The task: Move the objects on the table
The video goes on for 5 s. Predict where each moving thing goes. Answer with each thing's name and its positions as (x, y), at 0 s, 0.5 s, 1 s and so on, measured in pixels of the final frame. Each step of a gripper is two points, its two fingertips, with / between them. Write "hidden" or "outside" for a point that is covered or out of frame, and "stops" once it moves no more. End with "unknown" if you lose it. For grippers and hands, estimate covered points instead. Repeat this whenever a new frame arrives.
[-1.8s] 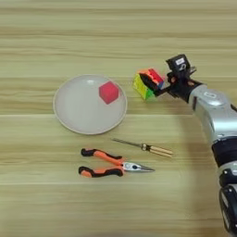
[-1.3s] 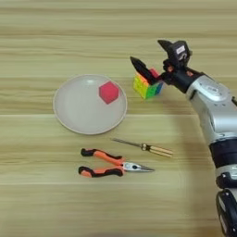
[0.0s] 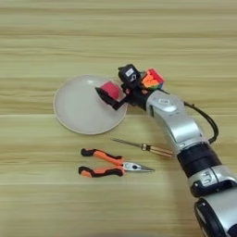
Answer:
red cube: (109, 93) (109, 93) (109, 92) (108, 90) (106, 82) (113, 72) (135, 78) (151, 97) (159, 113) (159, 121) (159, 130)
black robot gripper: (95, 87)/(118, 69) (95, 93)/(117, 75) (97, 96)/(114, 82) (98, 94)/(112, 81) (97, 85)/(111, 73) (105, 75)/(118, 61) (127, 82)/(138, 66) (143, 103)/(151, 84) (152, 119)/(157, 98) (152, 128)/(158, 103) (152, 136)/(158, 108)

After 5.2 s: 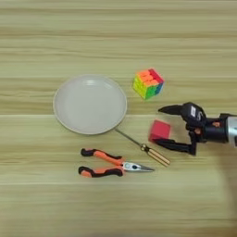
round grey plate: (90, 104) (90, 104) (90, 104) (90, 104) (90, 104) (90, 104) (90, 104) (90, 104) (89, 106) (84, 111) (80, 116)
black robot gripper: (152, 140)/(158, 110) (147, 120)/(157, 91) (142, 100)/(157, 71) (131, 87)/(149, 61) (126, 92)/(145, 69) (123, 95)/(142, 74) (119, 97)/(139, 78) (110, 103)/(129, 83) (100, 110)/(119, 88) (93, 121)/(108, 96) (86, 132)/(98, 104)

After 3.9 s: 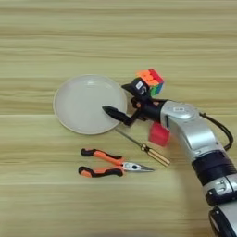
round grey plate: (90, 104) (85, 110) (81, 115) (77, 122) (77, 132) (76, 142) (76, 150) (77, 158) stops
orange and black pliers: (111, 164) (111, 166) (110, 167) (110, 169) (111, 176) (112, 183) (115, 188) (117, 193) stops
black robot gripper: (102, 107)/(121, 87) (94, 119)/(110, 95) (87, 130)/(100, 103) (81, 142)/(90, 111) (83, 155)/(87, 120) (84, 167)/(85, 129) (86, 174)/(88, 135) (87, 182)/(90, 141) (82, 148)/(91, 110) (103, 98)/(119, 69) (129, 73)/(150, 53)

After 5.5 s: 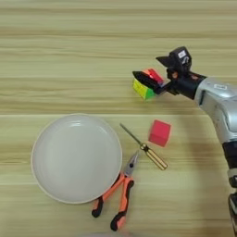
Rubik's cube: (149, 84) (148, 84) (147, 84) (135, 85) (120, 86) (105, 91) (88, 114) (84, 131) (83, 133) stops
black robot gripper: (133, 72)/(156, 58) (134, 77)/(155, 65) (135, 83)/(154, 71) (125, 86)/(142, 72) (112, 89)/(127, 71) (98, 97)/(112, 75) (82, 123)/(92, 97) (78, 140)/(87, 113) (77, 142)/(85, 116) (78, 136)/(87, 106) (80, 128)/(92, 94)

